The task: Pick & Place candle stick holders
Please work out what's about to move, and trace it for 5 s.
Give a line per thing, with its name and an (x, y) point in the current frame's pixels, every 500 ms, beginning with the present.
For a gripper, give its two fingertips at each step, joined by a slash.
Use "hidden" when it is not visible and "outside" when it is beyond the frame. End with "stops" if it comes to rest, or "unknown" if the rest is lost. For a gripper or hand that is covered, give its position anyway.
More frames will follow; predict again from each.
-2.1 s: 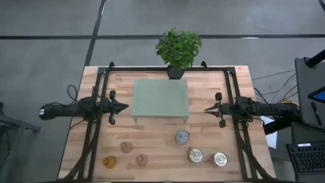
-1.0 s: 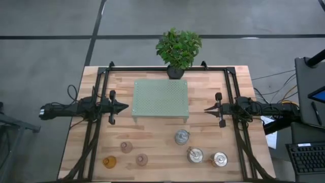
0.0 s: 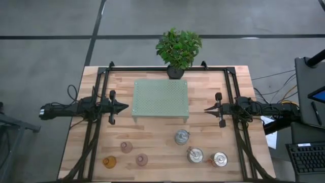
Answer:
robot's right gripper: (204, 112)/(204, 111) (208, 108)/(207, 107) (207, 119)/(206, 119) (201, 132)/(200, 131) (187, 134)/(188, 128) (180, 140)/(182, 134) (181, 136)/(182, 130) (180, 137)/(181, 132) stops

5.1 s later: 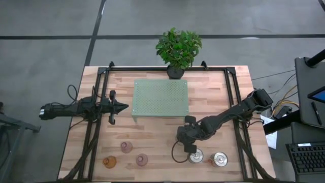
glass candle holder with metal top: hidden hidden hidden (180, 137) (179, 124) (180, 101) (181, 88) stops
robot's right gripper: (182, 137)/(182, 134) (181, 137)/(181, 136) (178, 139)/(178, 138) (180, 136)/(180, 135) (180, 124)/(180, 123) (179, 100)/(179, 99) (182, 83)/(182, 82) (179, 85)/(179, 85) (178, 85)/(178, 83) (178, 85)/(180, 80) (177, 85)/(178, 80)

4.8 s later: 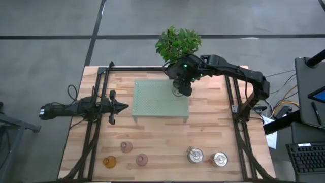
robot's right gripper: (178, 84)/(179, 79) (176, 95)/(176, 91) (183, 122)/(183, 117) (194, 146)/(194, 141) (195, 159)/(195, 152) (195, 160)/(195, 154) (195, 159)/(196, 153) (196, 158)/(196, 153) stops

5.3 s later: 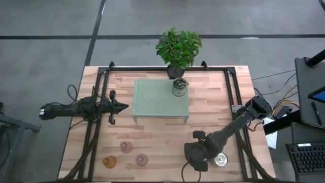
glass candle holder with metal top: hidden hidden (185, 121) (182, 106) (179, 102) stops
robot's right gripper: (194, 154)/(194, 152) (192, 142)/(192, 140) (186, 120)/(186, 119) (183, 103)/(183, 102) (180, 102)/(180, 101) (178, 103)/(178, 101) (177, 101)/(178, 97) (176, 102)/(177, 96) (185, 121)/(185, 114) (205, 159)/(205, 152) (215, 176)/(216, 170)

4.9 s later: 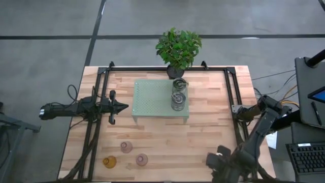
glass candle holder with orange tag: (219, 160) (219, 160) (219, 160) (219, 160) (219, 159) (219, 158) (215, 155) (210, 153) (206, 150) (199, 145) (190, 137)
robot's right gripper: (213, 175)/(214, 169) (220, 176)/(221, 171) (221, 171)/(222, 167) (221, 169)/(222, 165) (221, 167)/(221, 165) (218, 164)/(218, 164) (214, 162)/(214, 162) (210, 160)/(210, 160) (208, 156)/(208, 156) (200, 150)/(200, 150) (192, 142)/(192, 142)

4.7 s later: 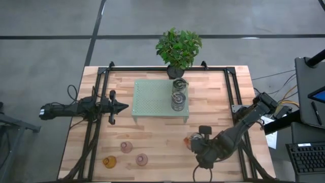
glass candle holder with orange tag: (195, 142) (186, 134) (177, 125) (168, 115) (164, 107) (162, 104) (162, 102) (160, 100) (160, 101) stops
robot's right gripper: (197, 147)/(197, 147) (188, 139)/(188, 139) (180, 129)/(180, 129) (171, 120)/(171, 120) (166, 110)/(166, 110) (166, 107)/(166, 107) (162, 108)/(162, 108) (159, 102)/(159, 102) (157, 100)/(157, 100) (148, 103)/(148, 103) (152, 99)/(152, 99)

